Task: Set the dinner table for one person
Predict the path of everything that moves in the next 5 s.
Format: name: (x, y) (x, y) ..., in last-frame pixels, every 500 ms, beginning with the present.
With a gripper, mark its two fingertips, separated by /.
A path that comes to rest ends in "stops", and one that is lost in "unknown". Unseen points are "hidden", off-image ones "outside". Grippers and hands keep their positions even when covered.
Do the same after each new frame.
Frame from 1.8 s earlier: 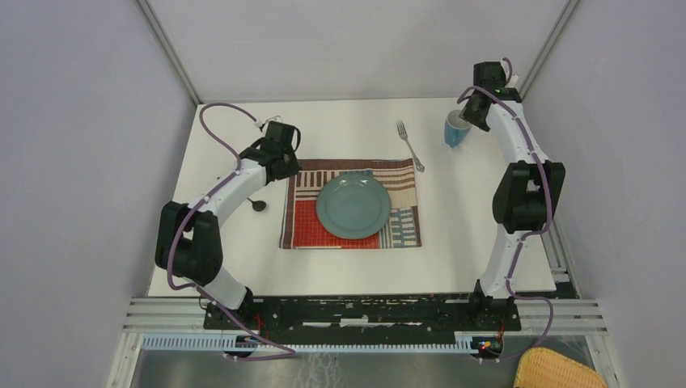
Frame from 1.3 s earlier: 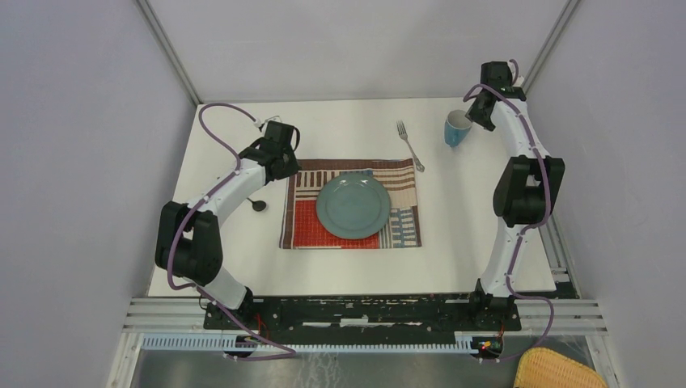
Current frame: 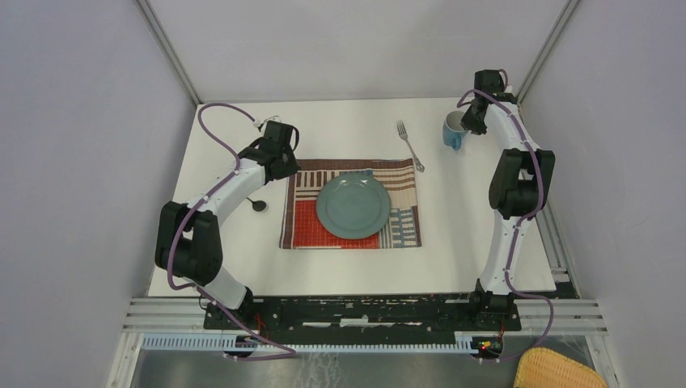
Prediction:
blue mug: (454, 131) (455, 131) (455, 131) (439, 131) (421, 136) (402, 153) (398, 159) stops
robot's right gripper: (469, 129)/(473, 131) (471, 130)/(471, 130) (470, 131)/(470, 131) (456, 128)/(456, 128) (434, 132)/(434, 132) (415, 148)/(415, 148) (412, 152)/(412, 152) stops

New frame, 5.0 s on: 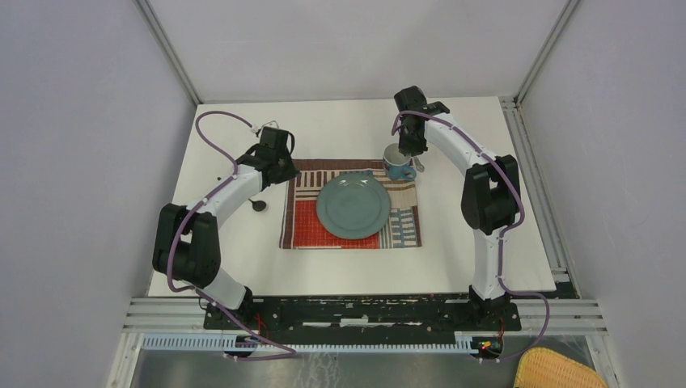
robot's right gripper: (407, 153)/(412, 154) (408, 152)/(412, 153) (408, 148)/(415, 149) (411, 136)/(419, 137) (427, 134)/(434, 136) (439, 141)/(446, 144) (428, 147)/(435, 150) (423, 147)/(423, 147) (413, 142)/(413, 142) (409, 139)/(409, 139) (407, 145)/(407, 145)

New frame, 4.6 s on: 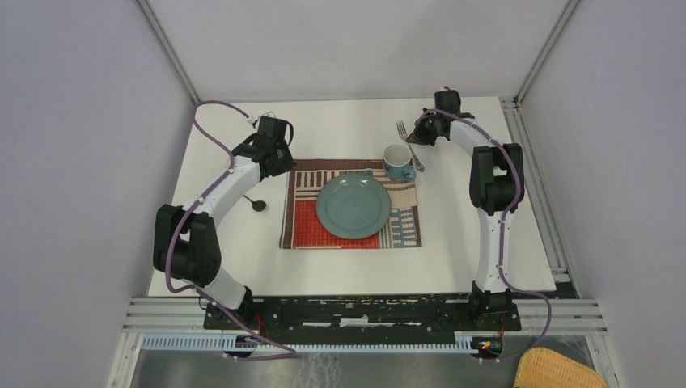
silver fork: (411, 146) (412, 146) (418, 145) (425, 144) (431, 144) stops
robot's right gripper: (408, 140)/(408, 140) (407, 145)/(407, 145) (413, 145)/(413, 145) (426, 146)/(426, 146) (431, 148)/(432, 148) (433, 133)/(437, 134) (433, 136)/(438, 137) (432, 141)/(436, 141) stops

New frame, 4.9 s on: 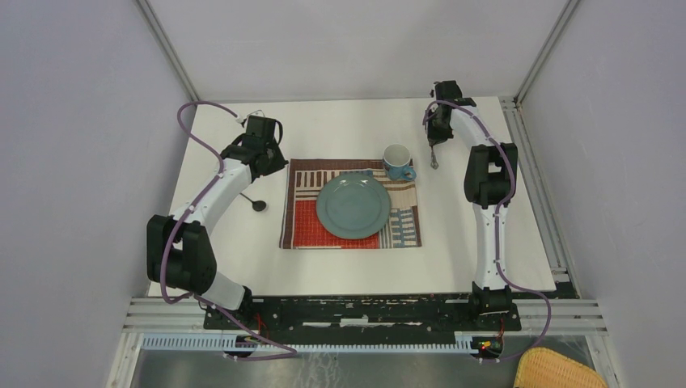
silver fork: (431, 141) (431, 141) (431, 141) (434, 137) (441, 132) (450, 145) (445, 171) (436, 191) (408, 204) (366, 215) (336, 216)
robot's left gripper: (279, 165)/(280, 165) (279, 165)/(279, 165) (280, 165)/(280, 165) (280, 165)/(280, 165) (281, 164)/(282, 164) (283, 165)/(283, 165) (284, 168)/(284, 168) (283, 170)/(283, 170) (277, 169)/(278, 169) (259, 170)/(259, 169) (240, 171)/(240, 171)
robot's right gripper: (432, 144)/(432, 144) (432, 144)/(432, 144) (432, 144)/(432, 144) (434, 142)/(434, 142) (441, 128)/(441, 128) (450, 143)/(450, 143) (448, 169)/(448, 169) (436, 184)/(436, 184) (408, 194)/(408, 194) (366, 210)/(366, 210) (336, 210)/(336, 210)

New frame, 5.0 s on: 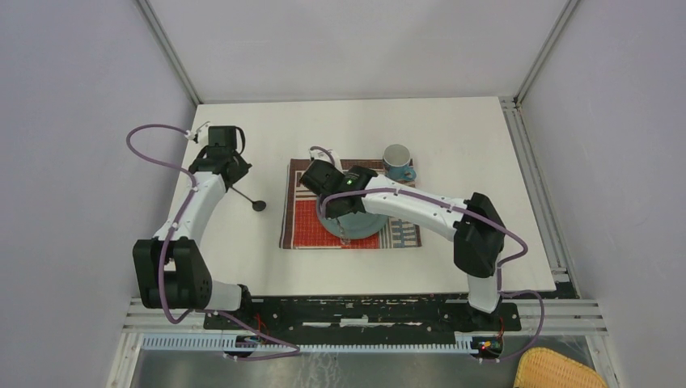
silver fork: (334, 217) (319, 218) (310, 221) (303, 221) stops
robot's left gripper: (239, 171)/(240, 171) (229, 172)/(229, 171) (225, 172)/(225, 171) (224, 173)/(224, 172) (224, 173)/(224, 173) (225, 180)/(225, 180) (272, 204)/(272, 204) (294, 224)/(294, 223) (297, 227)/(300, 224) stops
robot's right gripper: (334, 210)/(334, 210) (317, 214)/(317, 214) (309, 219)/(309, 219) (302, 219)/(302, 219) (300, 220)/(305, 217) (315, 178)/(323, 175) (350, 156)/(359, 154) (365, 160)/(375, 158) (381, 156)/(392, 155) stops

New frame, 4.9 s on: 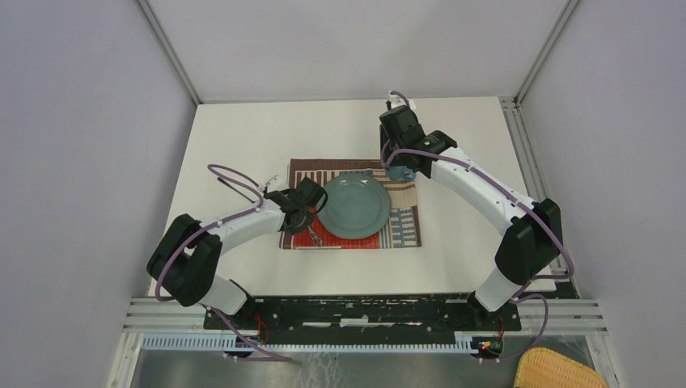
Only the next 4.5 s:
robot's left gripper: (300, 225)/(303, 222) (302, 224)/(306, 221) (304, 223)/(304, 223) (306, 216)/(306, 215) (303, 213)/(303, 213) (297, 207)/(297, 207) (297, 210)/(298, 210) (300, 215)/(300, 215) stops

